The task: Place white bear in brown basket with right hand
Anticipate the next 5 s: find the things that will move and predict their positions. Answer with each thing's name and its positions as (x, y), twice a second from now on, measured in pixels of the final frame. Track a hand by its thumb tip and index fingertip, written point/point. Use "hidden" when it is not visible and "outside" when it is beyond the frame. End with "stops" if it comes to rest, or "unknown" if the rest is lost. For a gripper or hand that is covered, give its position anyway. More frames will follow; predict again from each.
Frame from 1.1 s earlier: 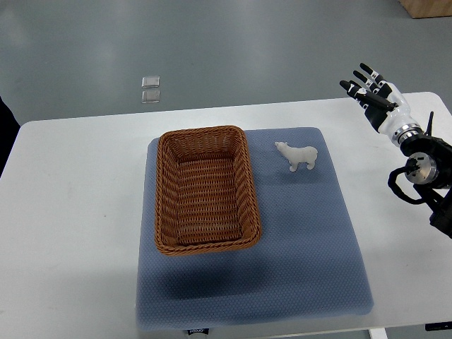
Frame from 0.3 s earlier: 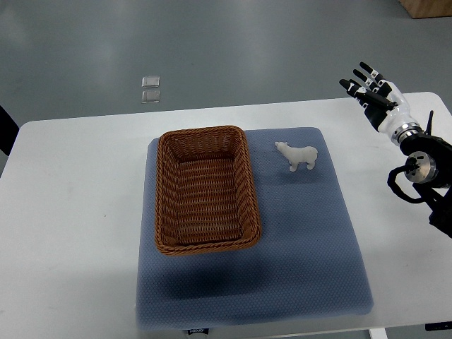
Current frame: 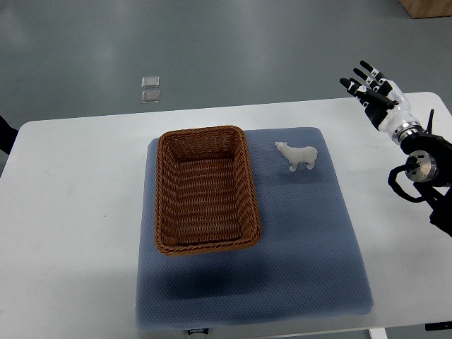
white toy bear: (297, 155) (297, 155) (297, 155) (297, 155) (297, 155) (297, 155) (297, 155) (298, 155) (301, 152) (276, 144) (232, 136)
right robot hand: (341, 81)/(362, 62) (340, 78)/(360, 59) (333, 81)/(353, 57) (308, 120)/(311, 80) (296, 155)/(280, 110) (302, 162)/(284, 122) (307, 168)/(288, 134) (307, 165)/(292, 139) (307, 161)/(296, 139) (284, 154)/(271, 131) (245, 147)/(227, 123)

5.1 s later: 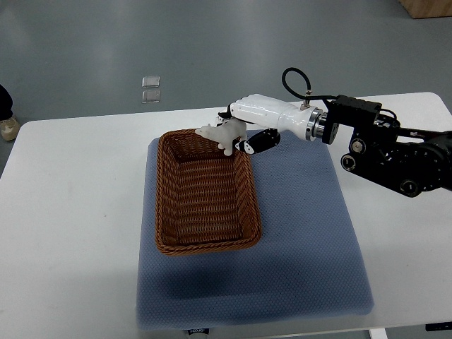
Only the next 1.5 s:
white toy bear: (224, 135) (219, 161) (215, 182) (211, 204)
right robot hand: (237, 146)/(219, 121) (247, 145)/(232, 112) (263, 134)/(253, 91) (278, 123)/(274, 70)

